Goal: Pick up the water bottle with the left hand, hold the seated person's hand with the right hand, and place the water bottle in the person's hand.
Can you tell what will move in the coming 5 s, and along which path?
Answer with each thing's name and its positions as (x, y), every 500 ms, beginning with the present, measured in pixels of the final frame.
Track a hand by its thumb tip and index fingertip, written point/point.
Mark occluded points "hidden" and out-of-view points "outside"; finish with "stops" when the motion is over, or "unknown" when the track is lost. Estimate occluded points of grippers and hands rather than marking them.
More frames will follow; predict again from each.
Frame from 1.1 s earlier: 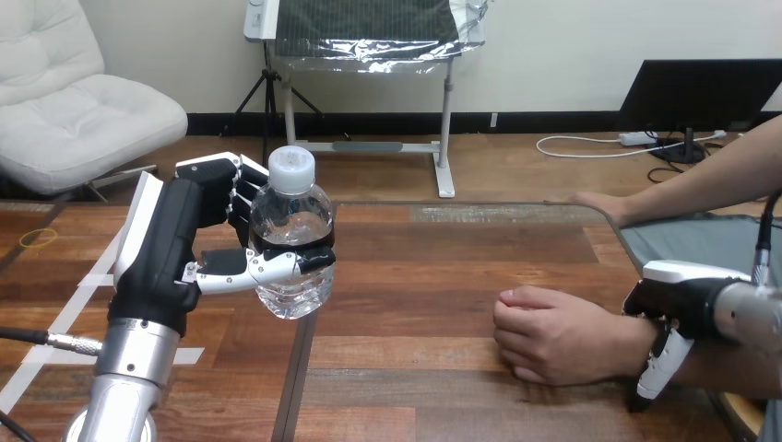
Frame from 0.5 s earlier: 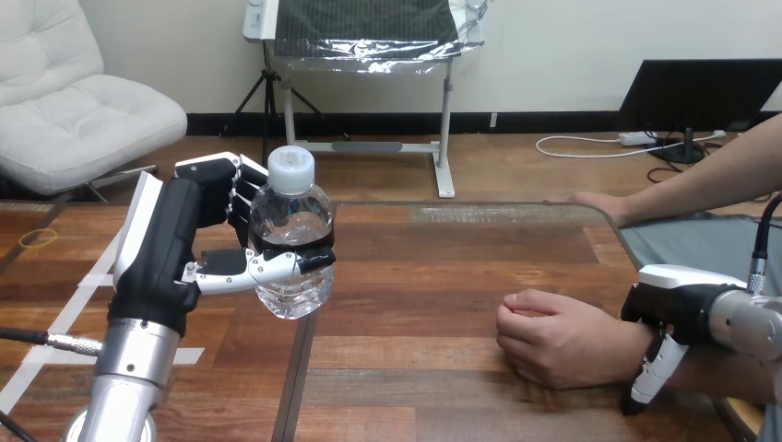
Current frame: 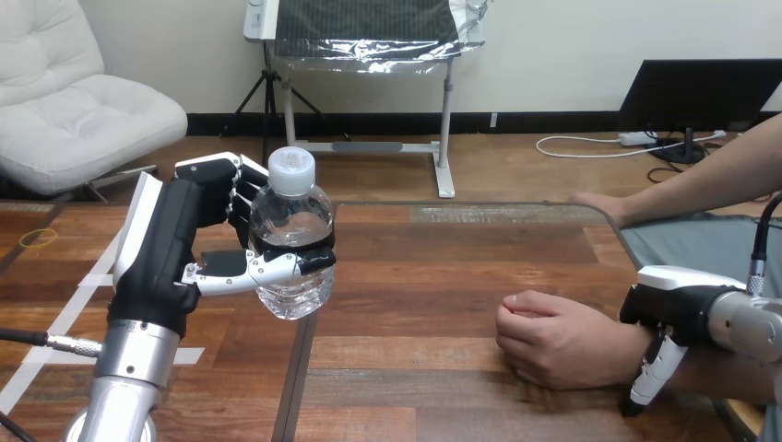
clear water bottle with black band: (292, 236) (292, 236) (292, 236) (296, 237) (304, 244) (309, 246) (317, 238) (329, 230) (344, 222) (370, 215) (401, 211)
left robot hand: (332, 258)/(297, 203) (332, 258)/(297, 203) (333, 258)/(297, 203) (337, 259)/(300, 204) (345, 266)/(309, 211) (350, 266)/(314, 213) (356, 257)/(320, 205) (367, 248)/(332, 197) (381, 242)/(345, 190) (405, 235)/(369, 184) (435, 231)/(401, 181)
right robot hand: (628, 413)/(622, 327) (627, 417)/(622, 329) (628, 419)/(624, 331) (627, 413)/(626, 327) (624, 395)/(625, 310) (617, 381)/(618, 294) (608, 373)/(611, 284) (602, 370)/(605, 279) (597, 366)/(601, 274) (587, 360)/(590, 269) (569, 352)/(574, 262)
person's left hand: (505, 302)/(500, 313) (507, 303)/(500, 314) (507, 305)/(500, 316) (504, 304)/(497, 315) (499, 286)/(485, 299) (492, 266)/(460, 295) (482, 253)/(441, 302) (476, 242)/(431, 307) (475, 231)/(427, 303) (468, 225)/(418, 302) (461, 212)/(404, 296)

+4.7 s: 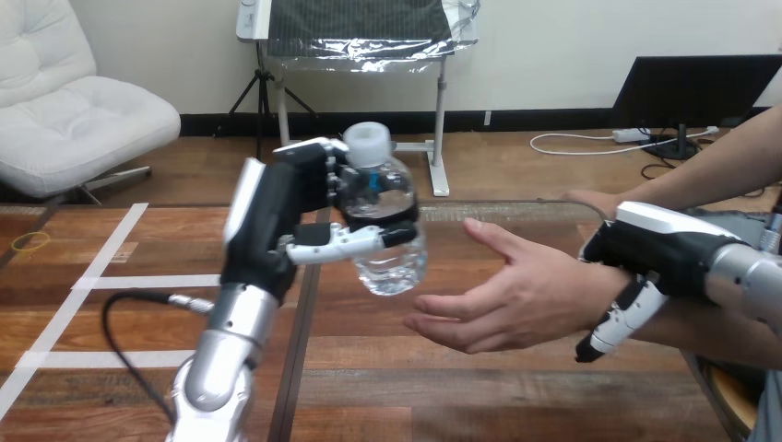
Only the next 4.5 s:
clear water bottle with black band: (381, 212) (414, 210) (435, 209) (434, 205) (435, 205) (440, 202) (445, 200) (456, 184) (462, 188) (472, 206)
left robot hand: (415, 232)/(380, 182) (448, 231)/(415, 181) (467, 230)/(435, 183) (467, 226)/(434, 181) (468, 226)/(435, 181) (470, 225)/(438, 176) (472, 224)/(441, 171) (467, 203)/(445, 144) (434, 172)/(436, 142) (370, 128)/(385, 116)
right robot hand: (582, 358)/(585, 267) (561, 348)/(566, 259) (541, 341)/(545, 252) (530, 337)/(534, 249) (529, 338)/(530, 250) (531, 341)/(532, 252) (534, 344)/(534, 254) (544, 355)/(540, 259) (545, 358)/(551, 270) (553, 366)/(563, 283)
person's left hand: (464, 223)/(414, 302) (458, 204)/(397, 292) (472, 193)/(393, 260) (470, 177)/(400, 254) (470, 177)/(402, 254) (475, 176)/(406, 253) (480, 175)/(411, 252) (491, 168)/(418, 242) (499, 172)/(425, 236) (508, 189)/(435, 250)

